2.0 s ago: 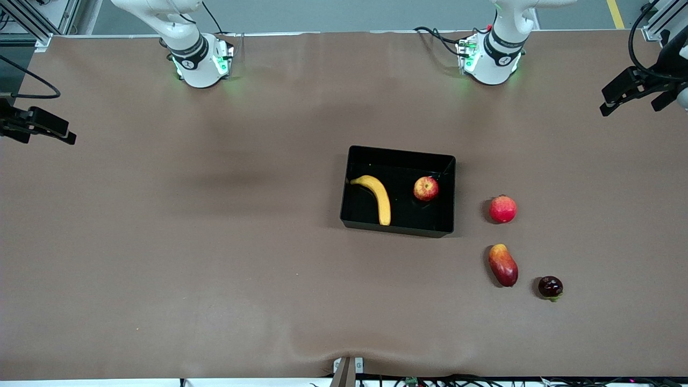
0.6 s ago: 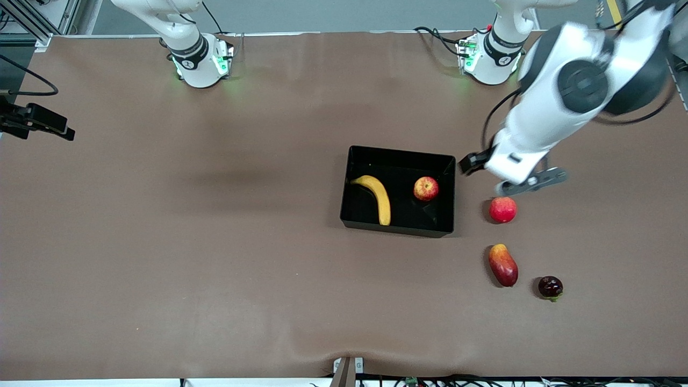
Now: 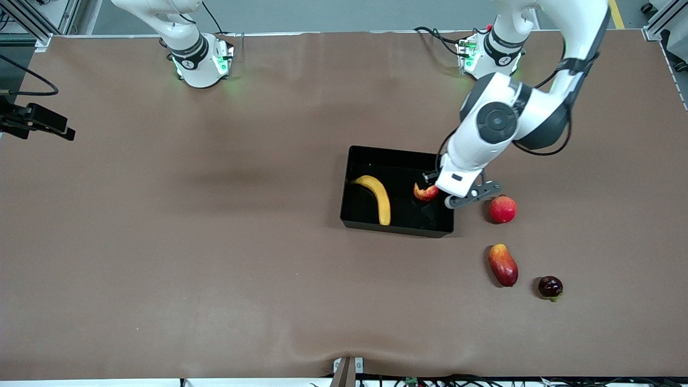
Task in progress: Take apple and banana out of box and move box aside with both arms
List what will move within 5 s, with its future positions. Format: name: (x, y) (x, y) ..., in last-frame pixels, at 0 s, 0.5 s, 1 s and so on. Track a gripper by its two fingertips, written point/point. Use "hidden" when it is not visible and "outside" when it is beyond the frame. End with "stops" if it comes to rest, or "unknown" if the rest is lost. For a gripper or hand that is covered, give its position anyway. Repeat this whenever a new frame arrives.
red-yellow apple: (426, 189) (426, 189) hidden hidden (429, 199) (463, 211) (501, 224) (537, 229) (551, 228) (557, 231) (559, 235)
robot's left gripper: (424, 186)/(453, 176) (415, 192)/(440, 176) (413, 196)/(435, 180) (415, 198)/(433, 185) (420, 210)/(438, 195) (452, 222)/(474, 208) (492, 233)/(516, 221) (528, 236)/(554, 226) (546, 235)/(571, 226) (548, 234)/(572, 226) (546, 239)/(569, 231)
robot's right gripper: (30, 135)/(73, 136) (30, 135)/(72, 136) (30, 135)/(73, 136) (31, 135)/(74, 137) (32, 136)/(75, 137) (51, 143)/(90, 142) (90, 149)/(128, 151) (117, 156)/(154, 160) (140, 164)/(176, 170) (154, 170)/(190, 175) (176, 178)/(211, 181)

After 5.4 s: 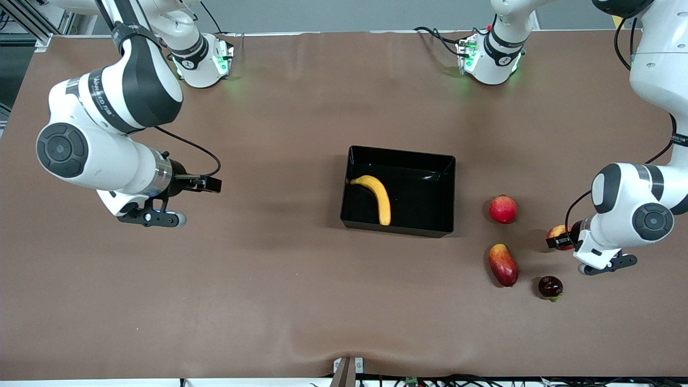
robot's left gripper: (552, 243)/(575, 236) (555, 244)/(578, 239) (558, 245)/(582, 240) (557, 245)/(582, 240) (539, 248)/(569, 242) (497, 232)/(528, 222) (412, 203)/(442, 191) (368, 196)/(397, 194) (362, 197)/(389, 198) (367, 200)/(377, 200) (384, 207)/(384, 207)
robot's right gripper: (182, 185)/(217, 188) (199, 181)/(234, 182) (208, 178)/(244, 177) (207, 179)/(243, 178) (214, 178)/(250, 176) (243, 176)/(277, 172) (236, 191)/(271, 188) (224, 205)/(259, 203) (218, 210)/(253, 209) (222, 211)/(256, 210) (242, 218)/(275, 215)

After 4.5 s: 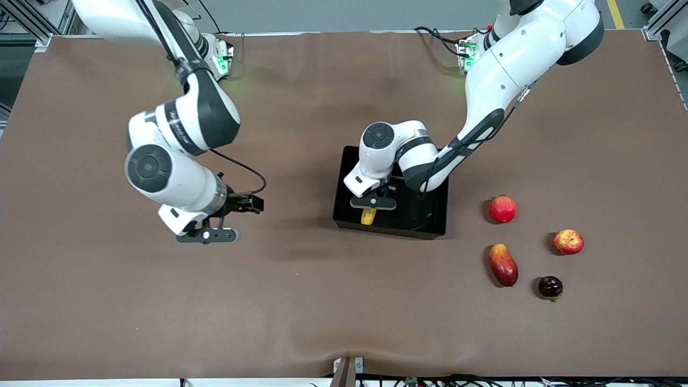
yellow banana: (368, 197) (386, 206) (452, 215) (525, 220) (528, 216) (530, 212) stops
black rectangular box: (391, 192) (393, 199) (393, 199) (392, 199) (382, 202) (373, 205) (353, 210) (289, 220) (222, 226) (162, 228) (141, 234)
robot's left gripper: (367, 200)/(376, 201) (386, 208)/(386, 208) (452, 218)/(452, 218) (537, 223)/(537, 223) (559, 223)/(559, 223) (530, 214)/(531, 214) (523, 210)/(537, 213) (524, 213)/(551, 221) (559, 202)/(594, 206) (585, 175)/(625, 171) (610, 155)/(651, 150)
robot's right gripper: (224, 211)/(257, 210) (244, 217)/(276, 215) (289, 208)/(320, 204) (318, 199)/(347, 196) (333, 197)/(351, 196) (333, 204)/(334, 204) (298, 204)/(299, 204) (231, 217)/(232, 218) (168, 225)/(169, 225) (104, 230)/(105, 229) (89, 236)/(90, 236)

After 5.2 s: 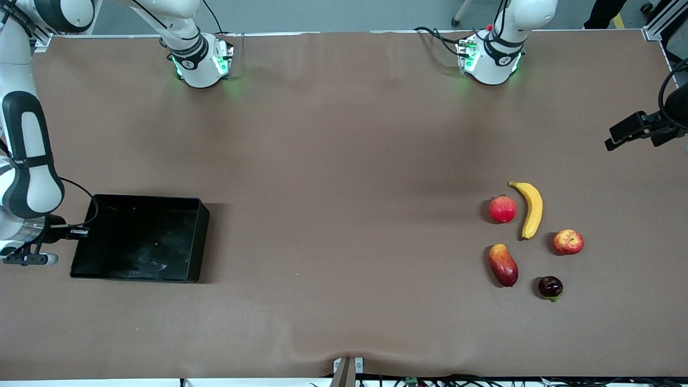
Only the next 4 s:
robot's left gripper: (608, 147)/(651, 143) (609, 139)/(652, 136) (607, 140)/(651, 137) (602, 163)/(645, 159) (582, 177)/(629, 169) (558, 171)/(602, 158) (568, 159)/(611, 144) (574, 150)/(617, 137) (586, 140)/(630, 131)
robot's right gripper: (93, 237)/(94, 237) (77, 238)/(93, 239) (80, 237)/(114, 233) (101, 204)/(138, 199) (69, 161)/(108, 160) (59, 134)/(98, 135) (55, 132)/(94, 134) stops

